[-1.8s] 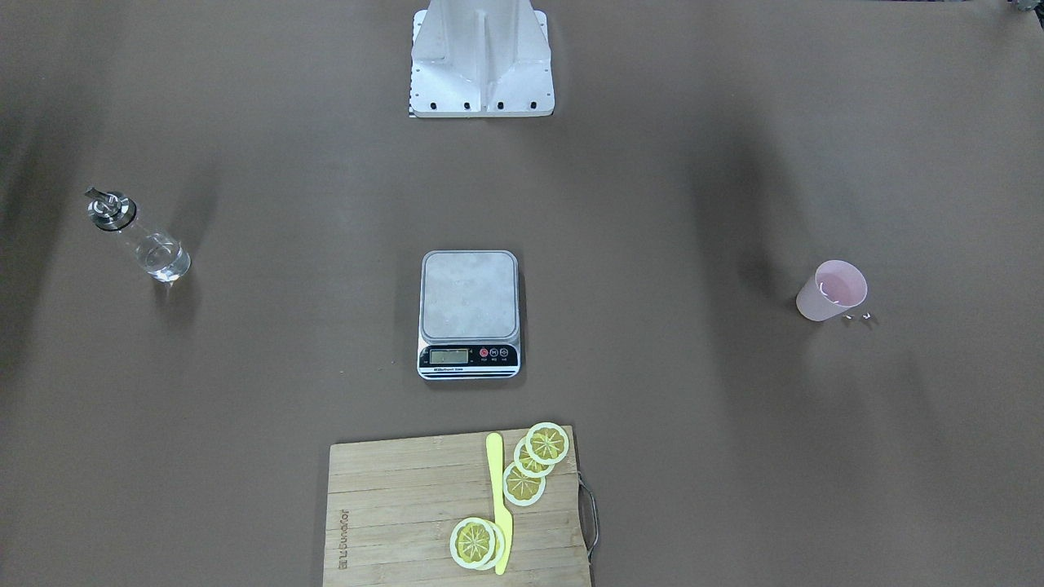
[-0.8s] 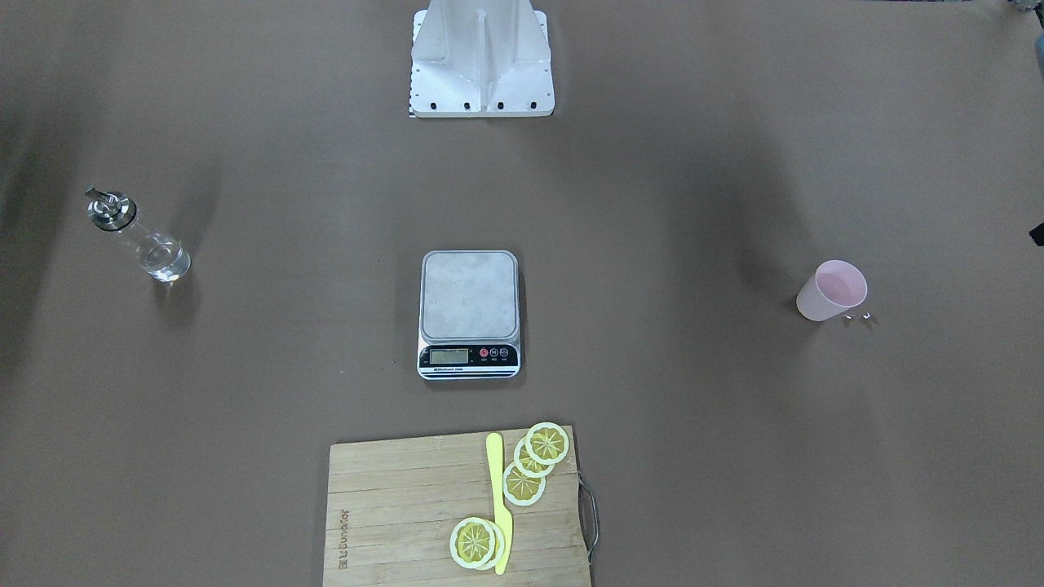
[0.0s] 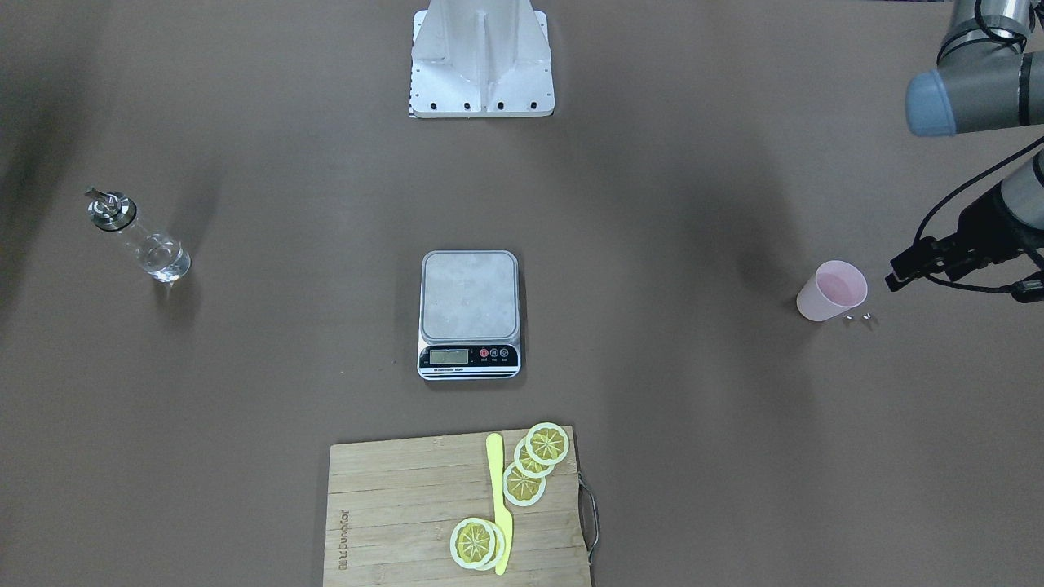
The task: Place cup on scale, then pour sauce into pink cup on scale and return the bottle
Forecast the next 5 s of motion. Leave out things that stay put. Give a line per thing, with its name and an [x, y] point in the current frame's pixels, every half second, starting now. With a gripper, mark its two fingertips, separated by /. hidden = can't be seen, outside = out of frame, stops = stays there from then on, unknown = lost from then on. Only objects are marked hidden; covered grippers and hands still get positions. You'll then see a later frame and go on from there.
pink plastic cup: [830, 290] [830, 290] [830, 290] [830, 290] [830, 290] [829, 289] [798, 288] [763, 286] [723, 285] [619, 283] [557, 285]
robot's left gripper: [945, 278]/[889, 286] [904, 293]/[854, 298] [890, 292]/[849, 295] [878, 292]/[843, 295] [876, 285]/[844, 286] [863, 285]/[846, 285] [854, 285]/[852, 285] [831, 282]/[829, 282] [749, 278]/[748, 279] [641, 274]/[640, 274] [545, 279]/[543, 280]
robot's right gripper: outside outside outside outside outside outside outside [34, 240]/outside [65, 229]/[24, 281] [82, 219]/[44, 272] [109, 220]/[73, 271]

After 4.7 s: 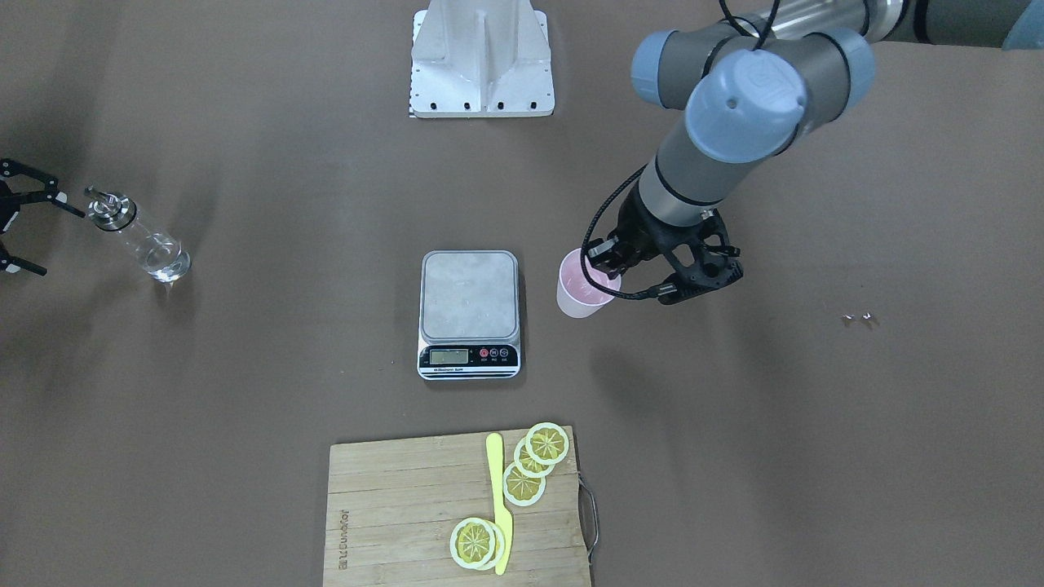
pink plastic cup: [586, 282] [543, 286] [501, 290] [465, 292] [455, 287] [448, 286] [442, 285] stops
robot's left gripper: [609, 273]/[607, 273] [524, 281]/[523, 281] [495, 277]/[493, 278] [486, 284]/[485, 285] [477, 277]/[475, 278] [466, 268]/[465, 268] [470, 265]/[456, 271] [493, 258]/[451, 275] [525, 250]/[479, 266] [604, 251]/[553, 263] [717, 263]/[655, 271]
robot's right gripper: [87, 219]/[50, 271] [120, 221]/[84, 271] [132, 221]/[98, 272] [133, 219]/[99, 271] [133, 207]/[101, 259] [143, 205]/[112, 256] [161, 204]/[132, 255] [165, 205]/[136, 256] [174, 201]/[144, 251] [186, 209]/[157, 260] [194, 216]/[165, 266]

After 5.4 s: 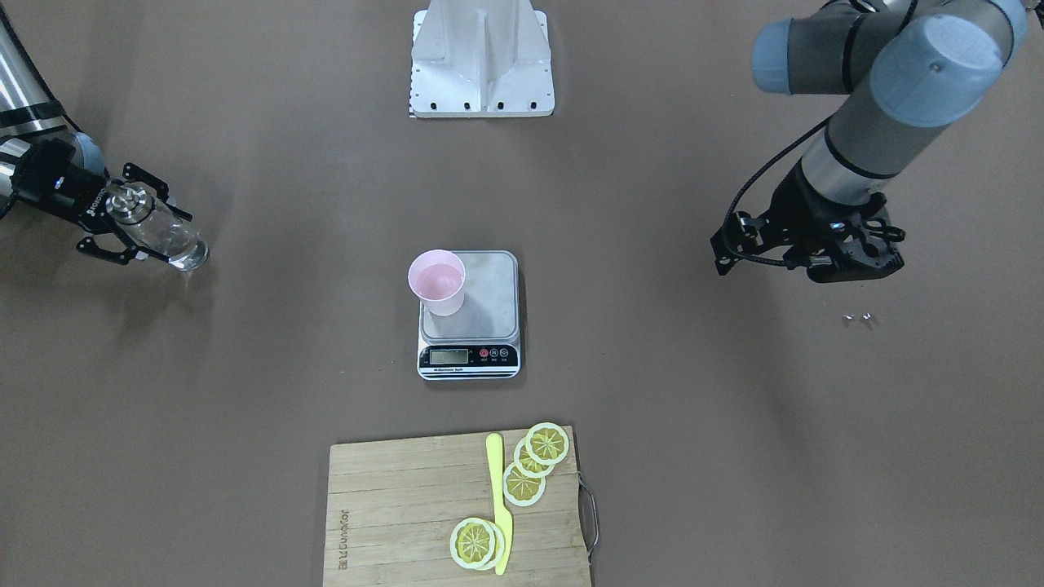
clear glass bottle with metal spout: [160, 230] [148, 248] [136, 266] [124, 283] [159, 299] [205, 306] [267, 276] [284, 264] [298, 262] [309, 267] [321, 272]
robot's left gripper: [785, 265]/[722, 269] [887, 260]/[822, 256] [977, 247]/[909, 238] outside/[991, 221] outside/[1033, 214] outside outside stops
robot's right gripper: [194, 223]/[171, 261] [179, 231]/[156, 267] [155, 256]/[127, 295] [164, 278]/[129, 320] [193, 313]/[155, 356] [249, 306]/[210, 347] [297, 283]/[260, 320] [308, 267]/[271, 300] [311, 272]/[274, 302] [315, 276]/[278, 304] [331, 280]/[297, 306]

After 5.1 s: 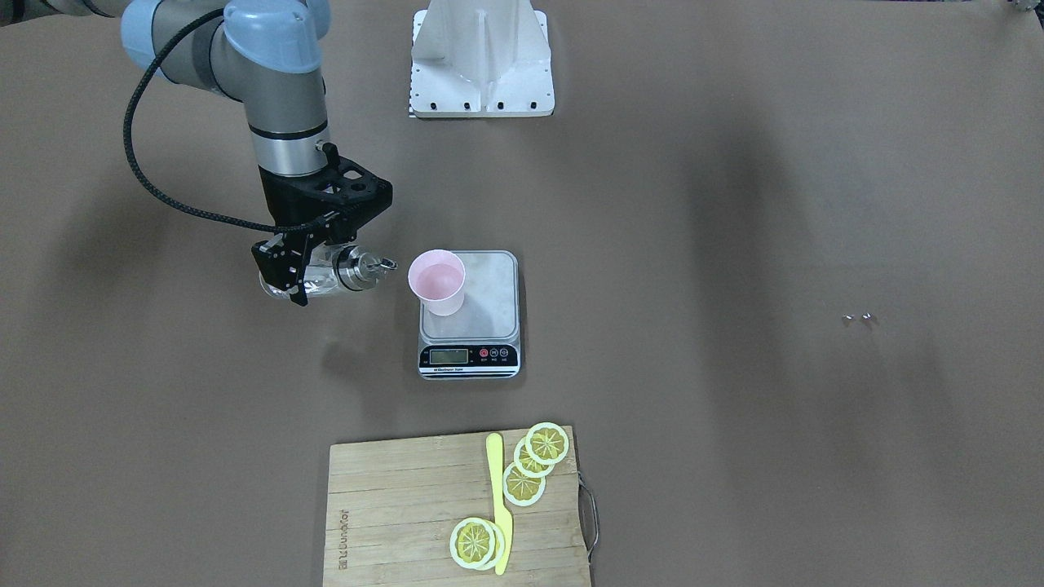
clear glass bottle with metal spout: [323, 272] [320, 268] [318, 263] [320, 262] [329, 264] [332, 262] [332, 256] [331, 248] [327, 240] [323, 233] [325, 227]
robot's right gripper: [335, 280]/[301, 306] [342, 278]/[310, 301] [329, 274]/[298, 296] [319, 267]/[287, 288] [325, 269]/[295, 289] [333, 274]/[306, 294] [331, 264]/[306, 283] [326, 255]/[303, 272] [320, 250]/[299, 267] [314, 242]/[293, 260] [315, 233]/[295, 251]

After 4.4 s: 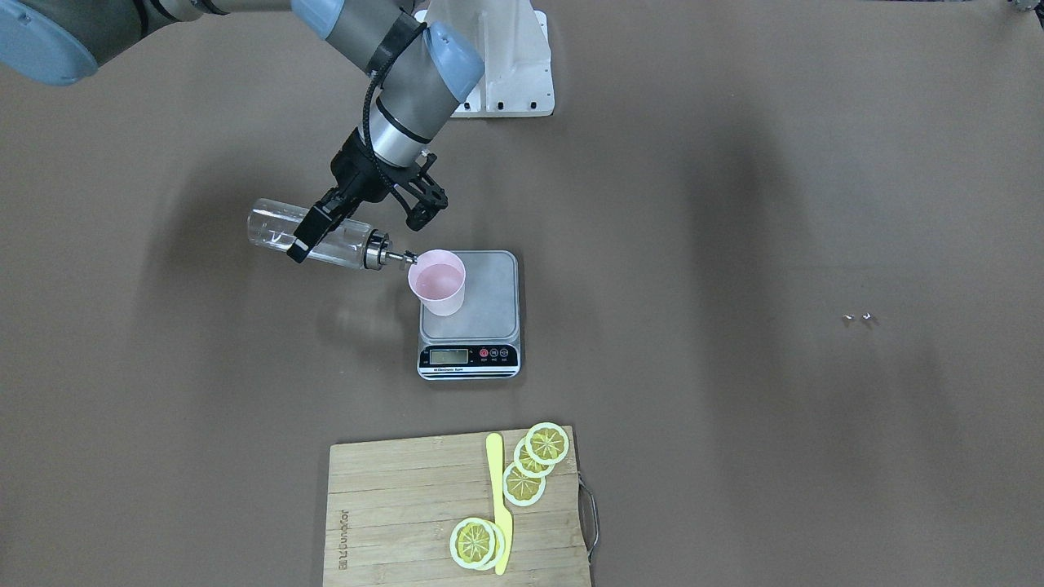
clear glass bottle with metal spout: [323, 235] [325, 229] [326, 222] [328, 216] [327, 215] [325, 215] [328, 209] [328, 203] [321, 205] [304, 232] [280, 260]
robot's right gripper: [315, 244]/[294, 261] [315, 236]/[294, 253] [318, 226]/[299, 243] [318, 224]/[299, 241] [317, 224]/[298, 240] [315, 224]/[296, 240] [320, 221]/[300, 237] [321, 210]/[297, 224] [325, 220]/[295, 235] [326, 250]/[289, 271] [296, 274]/[253, 301]

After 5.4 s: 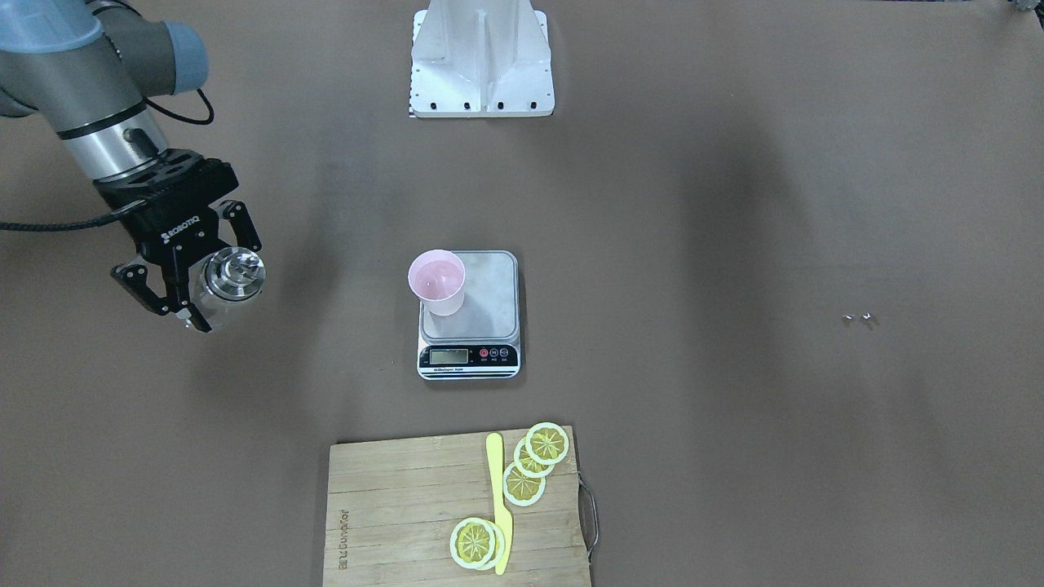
clear glass bottle with metal spout: [224, 284] [136, 303] [67, 312] [39, 298] [30, 293] [23, 289] [19, 295] [23, 301] [29, 306] [34, 308] [37, 310]
robot's right gripper: [251, 299]/[205, 331] [162, 319]/[114, 357] [108, 314]/[63, 353] [78, 296]/[37, 335] [66, 282]/[27, 320] [57, 279]/[19, 317] [50, 290]/[11, 325] [53, 301]/[13, 334] [62, 306]/[23, 339] stops

